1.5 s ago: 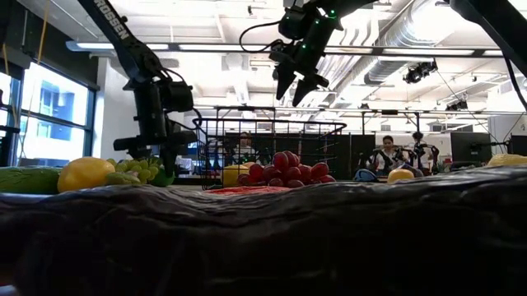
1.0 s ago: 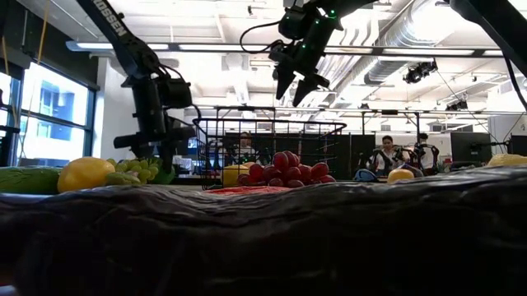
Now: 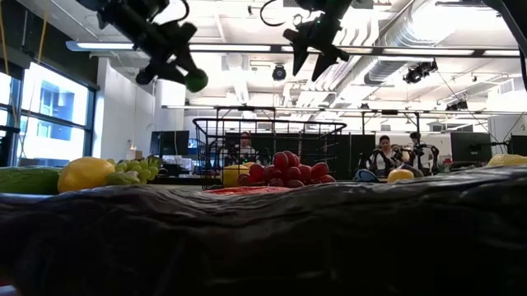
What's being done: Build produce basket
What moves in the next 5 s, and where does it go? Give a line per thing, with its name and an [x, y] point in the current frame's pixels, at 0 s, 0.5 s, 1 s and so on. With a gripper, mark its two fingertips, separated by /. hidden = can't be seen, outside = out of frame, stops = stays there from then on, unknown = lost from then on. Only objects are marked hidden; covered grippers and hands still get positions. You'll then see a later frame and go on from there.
green lime: [196, 81] [211, 97] [226, 113] [231, 129] [229, 144] [217, 174] stops
robot's left gripper: [194, 82]/[202, 76] [221, 76]/[226, 69] [231, 106]/[237, 102] [227, 139]/[234, 137] [224, 145]/[231, 143] [228, 133]/[236, 132] [229, 105]/[236, 103] [217, 101]/[224, 100] stops
robot's right gripper: [295, 76]/[312, 81] [296, 74]/[314, 79] [298, 76]/[316, 81] [299, 76]/[317, 81] [309, 81]/[327, 85] [321, 84]/[339, 84] [348, 92]/[364, 87] [370, 104]/[386, 97] [392, 111]/[410, 107] [387, 132]/[405, 132] [386, 146]/[404, 145]

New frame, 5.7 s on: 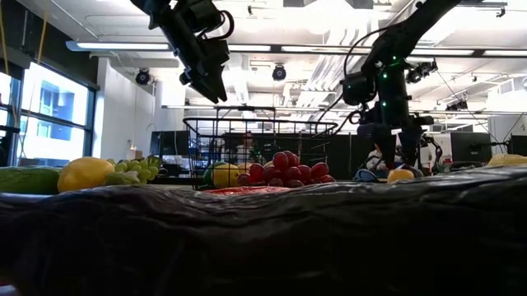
dark purple plum: [407, 175] [407, 175] [407, 175] [410, 175] [412, 175] [410, 172] [394, 155] [367, 131] [321, 103] [294, 95] [291, 124]
robot's left gripper: [217, 101]/[224, 100] [217, 101]/[224, 100] [217, 101]/[224, 100] [217, 101]/[224, 100] [217, 101]/[224, 100] [217, 101]/[224, 100] [217, 101]/[224, 100] [217, 101]/[224, 100] [214, 103]/[221, 102] [206, 88]/[215, 85] [196, 80]/[207, 71]
robot's right gripper: [391, 166]/[409, 162] [390, 166]/[409, 163] [395, 179]/[414, 174] [397, 180]/[416, 174] [401, 184]/[420, 178] [406, 183]/[418, 179] [403, 169]/[417, 166] [358, 126]/[370, 130] [308, 79]/[317, 88] [291, 87]/[298, 95] [289, 118]/[295, 123]

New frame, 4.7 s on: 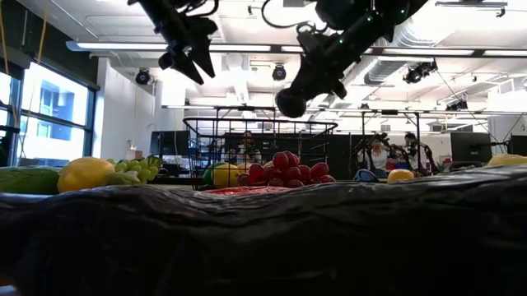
dark purple plum: [291, 103] [293, 133] [299, 142] hidden hidden hidden hidden hidden hidden hidden hidden
robot's left gripper: [202, 82]/[212, 76] [189, 79]/[201, 70] [185, 65]/[196, 48] [169, 54]/[180, 30] [149, 55]/[164, 26] [65, 60]/[86, 24] outside outside outside outside outside
robot's right gripper: [289, 96]/[295, 103] [291, 132]/[297, 136] [295, 138]/[305, 143] [291, 130]/[302, 137] [284, 108]/[295, 116] [293, 102]/[305, 110] [292, 97]/[306, 108] [296, 99]/[311, 110] [302, 102]/[316, 112] stops

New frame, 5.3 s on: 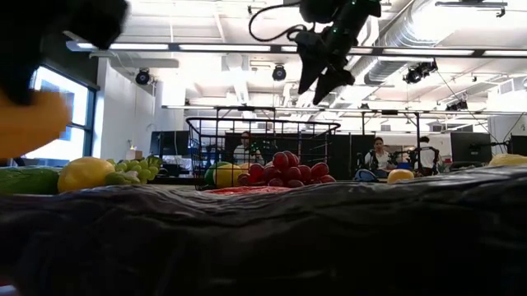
orange-yellow mango: [13, 123] [127, 81] [197, 74] [231, 75] [239, 97] [249, 118] [260, 137] [272, 156] [285, 166] stops
robot's left gripper: [36, 126]/[45, 112] [163, 82]/[175, 70] [213, 66]/[221, 57] [231, 64]/[236, 59] [245, 82]/[247, 83] [254, 108]/[256, 109] [262, 128]/[263, 131] [265, 119]/[267, 124] [259, 109]/[263, 113] [241, 90]/[245, 88] [222, 105]/[224, 99]
robot's right gripper: [301, 95]/[314, 104] [296, 83]/[309, 93] [292, 83]/[306, 92] [294, 85]/[311, 94] [297, 86]/[315, 94] [297, 86]/[315, 95] [299, 88]/[318, 96] [306, 89]/[326, 96] [313, 69]/[334, 78] [323, 61]/[344, 71] [369, 67]/[388, 72]

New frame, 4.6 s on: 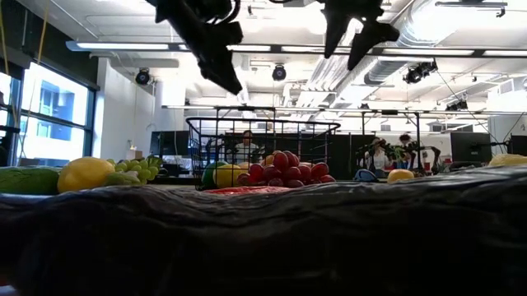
dark green avocado: hidden hidden hidden hidden hidden hidden hidden hidden [520, 151] [401, 73] [328, 30]
robot's left gripper: [236, 93]/[239, 90] [222, 100]/[224, 94] [224, 89]/[227, 80] [221, 90]/[226, 81] [222, 83]/[227, 71] [222, 81]/[227, 69] [222, 81]/[227, 69] [223, 81]/[227, 69] [223, 80]/[227, 68] [214, 89]/[219, 74] [252, 54]/[252, 33]
robot's right gripper: [328, 60]/[348, 70] [383, 73]/[401, 77] [456, 84]/[466, 90] [523, 76]/[524, 89] outside outside outside outside outside [414, 72]/[417, 86] [332, 32]/[336, 45]

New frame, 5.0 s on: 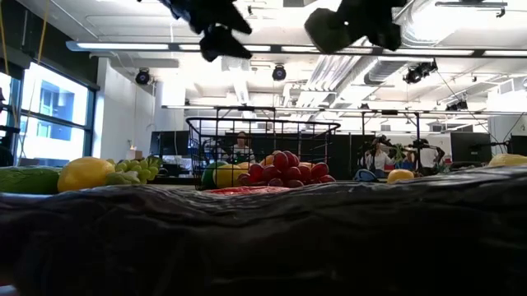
dark green avocado: [328, 30] [303, 20] [293, 7] [289, 2] [288, 7] [263, 47] [239, 87] [226, 111] [223, 135] [220, 145] [216, 155]
robot's left gripper: [252, 54]/[252, 33] [269, 29]/[271, 2] [277, 9]/outside [283, 10]/outside [284, 2]/outside [274, 32]/[276, 26] [241, 81]/[244, 79] [230, 106]/[233, 106] [227, 127]/[231, 127] [225, 130]/[230, 130] [224, 129]/[230, 130]
robot's right gripper: [332, 32]/[336, 45] [304, 23]/[308, 34] [292, 8]/[294, 19] [287, 2]/[289, 14] [287, 7]/[289, 20] [286, 14]/[297, 37] [300, 49]/[317, 69] [322, 81]/[342, 95] [358, 111]/[383, 119] [376, 140]/[405, 147] [388, 165]/[419, 172]

